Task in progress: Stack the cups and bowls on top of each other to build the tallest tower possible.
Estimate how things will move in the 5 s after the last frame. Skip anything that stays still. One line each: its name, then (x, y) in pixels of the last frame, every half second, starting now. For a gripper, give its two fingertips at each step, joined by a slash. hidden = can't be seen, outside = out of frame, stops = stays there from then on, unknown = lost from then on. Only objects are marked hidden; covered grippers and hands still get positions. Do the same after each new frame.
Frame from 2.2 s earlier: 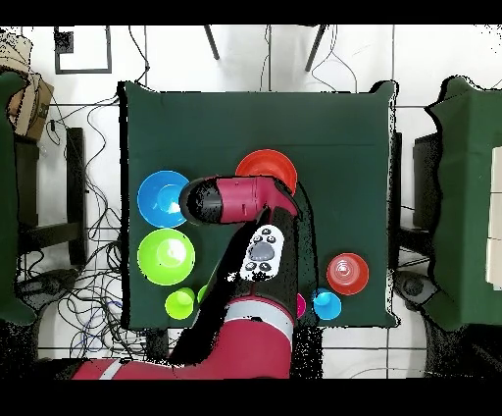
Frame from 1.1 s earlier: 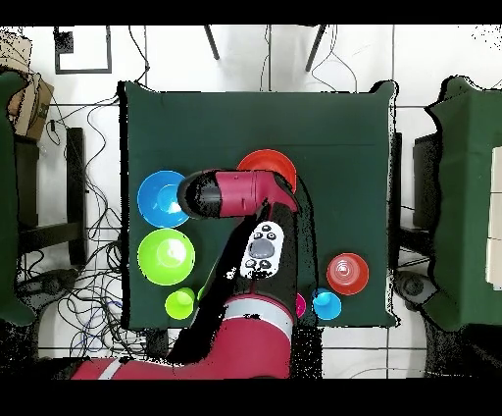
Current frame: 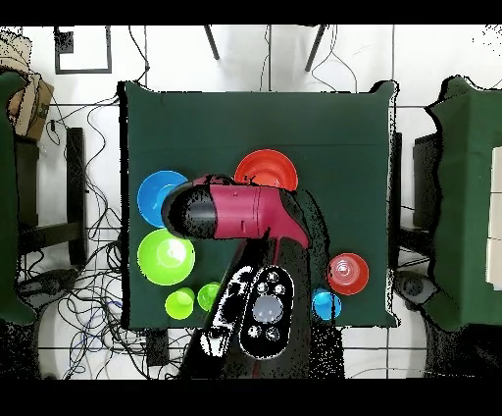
gripper: (237, 179)/(254, 183) (231, 207)/(248, 213) (234, 244)/(250, 250) (239, 266)/(254, 272) (245, 278)/(261, 283) (263, 300)/(279, 305) (250, 322)/(266, 324) (231, 336)/(247, 334) (237, 347)/(253, 346) (251, 346)/(266, 346) (252, 347)/(267, 347)

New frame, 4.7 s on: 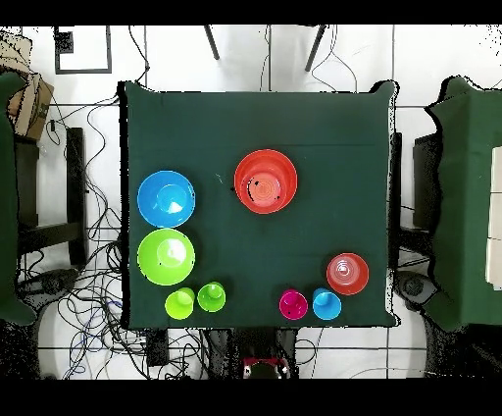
gripper: (253, 348)/(268, 348) (251, 347)/(267, 347) (253, 344)/(268, 343) (254, 340)/(269, 339) (259, 337)/(274, 336) (264, 331)/(279, 331) (261, 329)/(276, 328) (261, 323)/(276, 322) (264, 316)/(279, 315) (269, 314)/(284, 313) (270, 310)/(284, 309)

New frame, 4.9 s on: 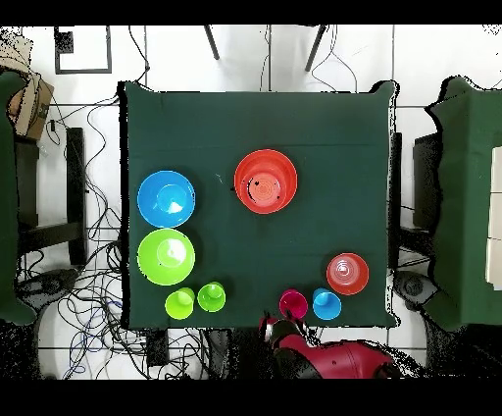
pink cup: (293, 304) (293, 304) (293, 304) (293, 304) (293, 304) (294, 303) (300, 300) (302, 302) (307, 307) (311, 302) (312, 301)
blue cup: (326, 304) (326, 304) (326, 304) (326, 304) (326, 304) (326, 304) (326, 304) (328, 304) (334, 305) (349, 309) (355, 312)
gripper: (270, 310)/(285, 310) (268, 307)/(283, 307) (266, 304)/(281, 303) (270, 305)/(285, 304) (274, 300)/(289, 299) (280, 296)/(295, 295) (289, 288)/(303, 287) (288, 292)/(303, 292) (295, 299)/(301, 298) stops

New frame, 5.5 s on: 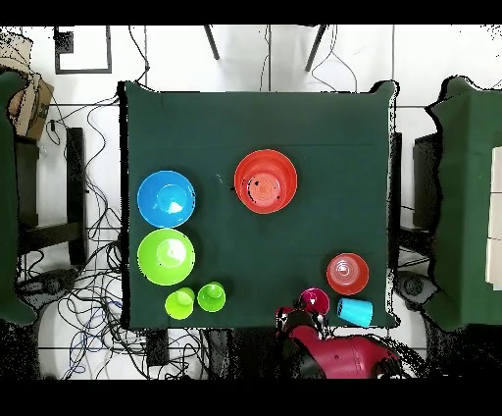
pink cup: (314, 302) (313, 294) (305, 281) (304, 273) (283, 256) (259, 224) (275, 208) (294, 222) (284, 230) (273, 233) (279, 233)
gripper: (300, 299)/(300, 299) (299, 290)/(299, 290) (292, 276)/(292, 276) (293, 267)/(293, 267) (271, 252)/(271, 252) (241, 218)/(241, 218) (259, 202)/(259, 202) (286, 214)/(286, 214) (270, 223)/(270, 223) (261, 224)/(261, 224) (267, 225)/(267, 225)

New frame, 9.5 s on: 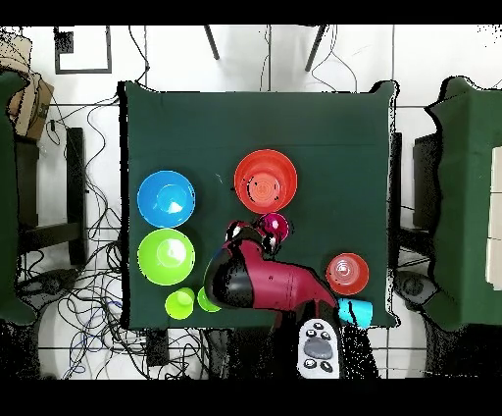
pink cup: (273, 227) (279, 235) (287, 242) (290, 244) (288, 240) (286, 225) (280, 207) (273, 193) (262, 190) (260, 189) (265, 188)
gripper: (262, 219)/(262, 219) (268, 227)/(268, 227) (278, 233)/(278, 233) (278, 234)/(278, 234) (277, 232)/(277, 232) (274, 215)/(274, 215) (268, 198)/(268, 198) (260, 185)/(260, 185) (249, 182)/(249, 182) stops

